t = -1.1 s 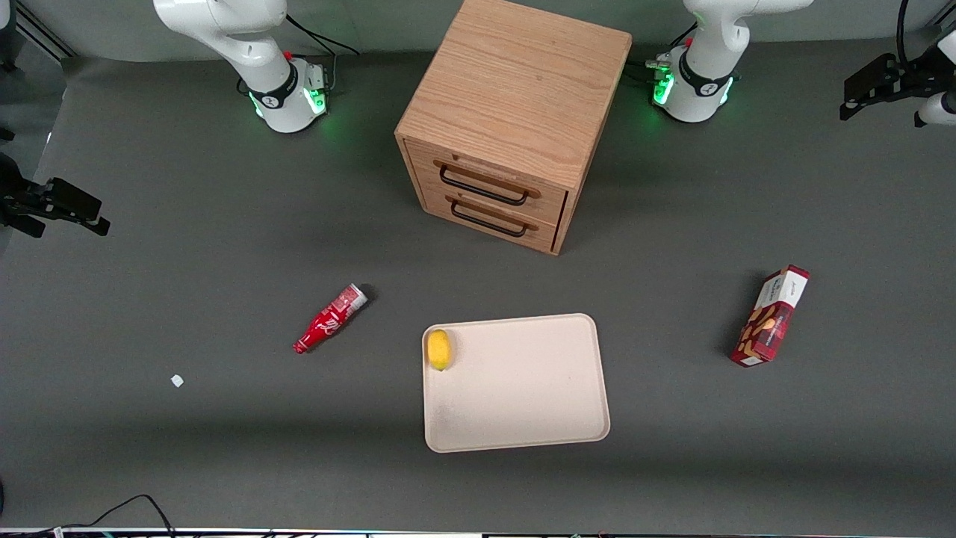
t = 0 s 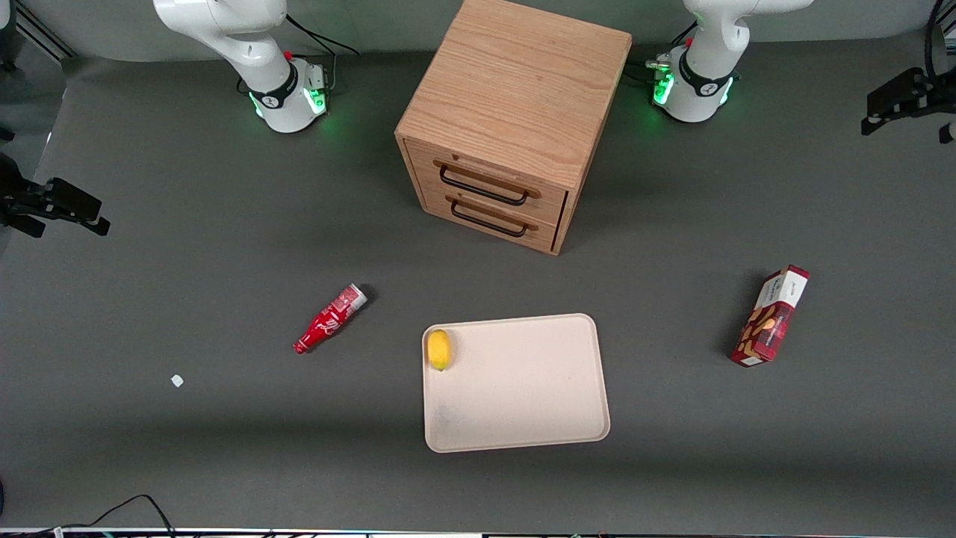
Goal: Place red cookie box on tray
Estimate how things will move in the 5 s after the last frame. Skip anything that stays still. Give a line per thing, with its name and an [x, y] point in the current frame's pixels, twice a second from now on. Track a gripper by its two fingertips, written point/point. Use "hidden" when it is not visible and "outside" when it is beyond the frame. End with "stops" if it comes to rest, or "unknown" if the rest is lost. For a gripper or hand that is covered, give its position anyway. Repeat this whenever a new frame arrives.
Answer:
red cookie box: [771, 317] [771, 317] [771, 317] [771, 317] [770, 316] [776, 316] [813, 294] [810, 261] [729, 255] [637, 311] [606, 349]
gripper: [865, 130]/[938, 138] [871, 201]/[930, 226] [798, 271]/[839, 298] [763, 297]/[802, 320] [761, 306]/[778, 316] [771, 312]/[779, 317] [808, 293]/[817, 298] [828, 249]/[839, 252] [717, 235]/[729, 236] [620, 306]/[631, 305] [589, 361]/[598, 360]

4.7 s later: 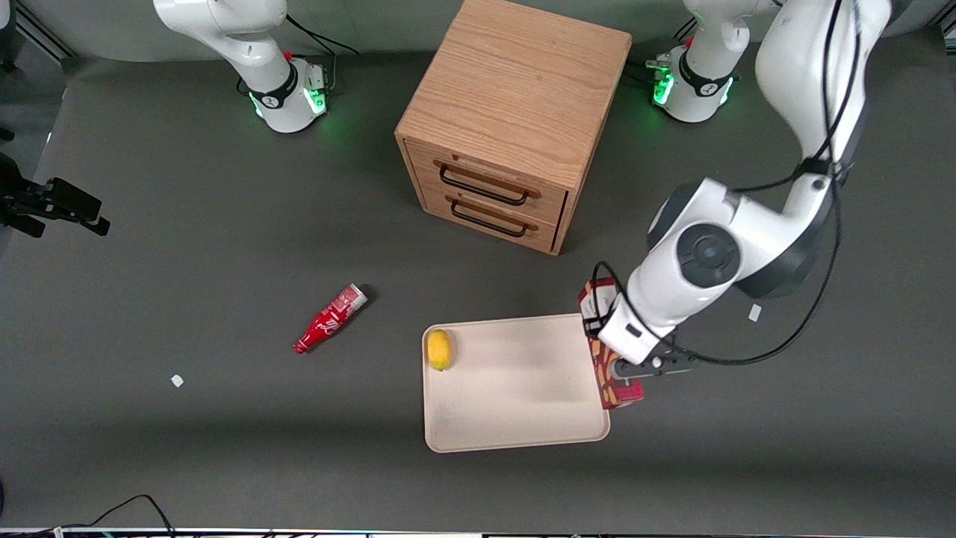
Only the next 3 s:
red cookie box: [611, 344] [604, 352] [596, 360] [589, 369] stops
gripper: [604, 335]/[613, 334] [584, 364]/[593, 363] [579, 366]/[595, 364] [576, 362]/[620, 356] [642, 314]/[695, 307] [818, 215]/[884, 219] [838, 159]/[901, 164]

